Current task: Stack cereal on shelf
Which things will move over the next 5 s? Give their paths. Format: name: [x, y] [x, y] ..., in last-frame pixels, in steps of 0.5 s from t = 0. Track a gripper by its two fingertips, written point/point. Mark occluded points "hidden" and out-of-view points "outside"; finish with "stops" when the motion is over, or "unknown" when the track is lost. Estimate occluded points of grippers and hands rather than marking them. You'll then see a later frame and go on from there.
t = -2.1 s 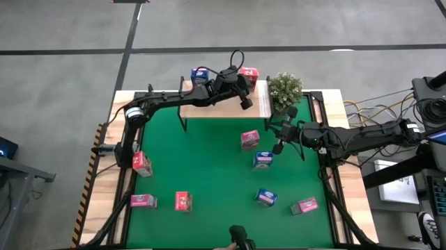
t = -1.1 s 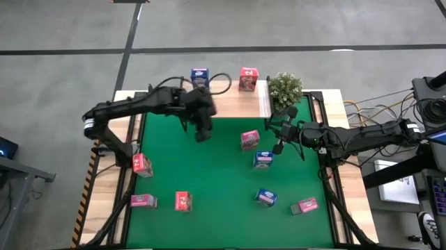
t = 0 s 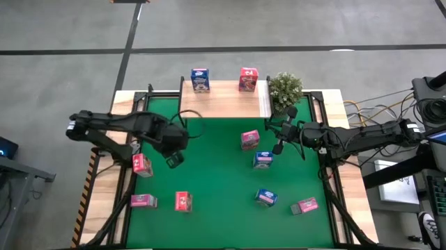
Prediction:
pink cereal box: [144, 201] [144, 201] [144, 201] [144, 201] [144, 201] [144, 201] [144, 201] [151, 203] [168, 183] [176, 172] [191, 147]
robot's left gripper: [171, 150]/[172, 151] [154, 187]/[155, 189] [145, 196]/[146, 206] [146, 191]/[146, 205] [140, 194]/[141, 208] [141, 193]/[142, 207] [143, 197]/[143, 205] [148, 197]/[148, 205] [163, 175]/[164, 183] [171, 163]/[171, 171] [183, 138]/[184, 146]

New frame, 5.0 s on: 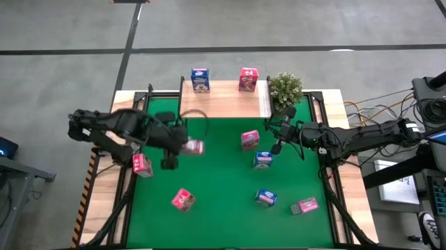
pink cereal box: [191, 147] [213, 116] [217, 100] [219, 94] [219, 97] [218, 98] [217, 98] [218, 98] [219, 97] [222, 94] [222, 93]
robot's left gripper: [183, 138]/[184, 146] [203, 109]/[204, 117] [212, 93]/[213, 100] [212, 88]/[213, 95] [214, 89]/[216, 98] [216, 88]/[217, 97] [213, 86]/[214, 96] [215, 90]/[215, 91] [218, 91]/[218, 91] [220, 85]/[220, 85] [225, 102]/[225, 102]

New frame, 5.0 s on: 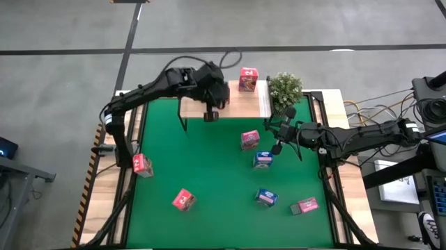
robot's left gripper: [225, 102]/[225, 102] [219, 106]/[219, 106] [221, 96]/[221, 96] [222, 97]/[222, 97] [225, 74]/[225, 74] [224, 81]/[224, 81] [229, 79]/[229, 79] [225, 77]/[225, 77] [229, 99]/[229, 99] [226, 97]/[226, 97] [225, 89]/[225, 89]

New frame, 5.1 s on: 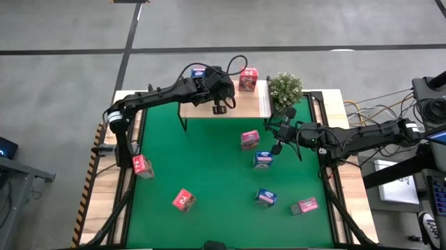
robot's left gripper: [226, 88]/[226, 88] [227, 92]/[227, 92] [223, 95]/[223, 95] [224, 90]/[224, 90] [223, 97]/[223, 97] [226, 103]/[226, 103] [223, 100]/[223, 100] [221, 95]/[221, 95] [221, 94]/[221, 94] [224, 95]/[224, 95] [226, 94]/[226, 94]

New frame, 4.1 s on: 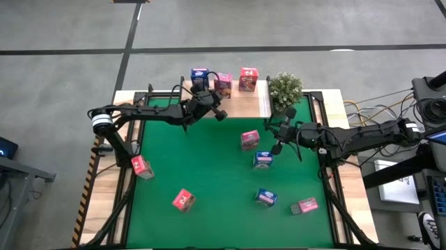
robot's left gripper: [221, 93]/[221, 93] [224, 95]/[224, 95] [227, 93]/[227, 93] [226, 92]/[226, 92] [226, 92]/[226, 92] [224, 90]/[224, 90] [225, 90]/[225, 90] [227, 91]/[227, 91] [222, 93]/[222, 93] [211, 89]/[211, 89] [216, 86]/[216, 86]

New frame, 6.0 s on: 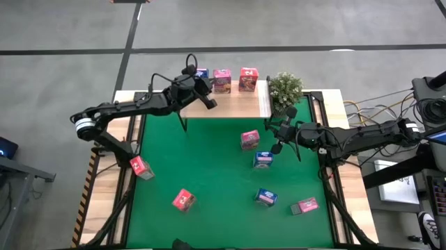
blue cereal box: [263, 160] [263, 160] [263, 160] [263, 160] [263, 160] [263, 160] [263, 160] [263, 160] [262, 162] [250, 143] [237, 119]
robot's left gripper: [215, 79]/[215, 79] [215, 79]/[215, 79] [219, 103]/[219, 103] [206, 149]/[206, 149] [193, 145]/[193, 145] [192, 143]/[192, 143] [193, 144]/[193, 144] [192, 142]/[192, 142] [192, 142]/[192, 142] [189, 135]/[189, 135] [188, 136]/[188, 136]
robot's right gripper: [263, 123]/[263, 123] [263, 123]/[263, 123] [263, 123]/[263, 123] [258, 142]/[258, 142] [257, 151]/[257, 151] [261, 157]/[261, 156] [264, 162]/[266, 152] [265, 163]/[267, 152] [265, 162]/[266, 155] [263, 154]/[264, 147] [246, 120]/[249, 112]

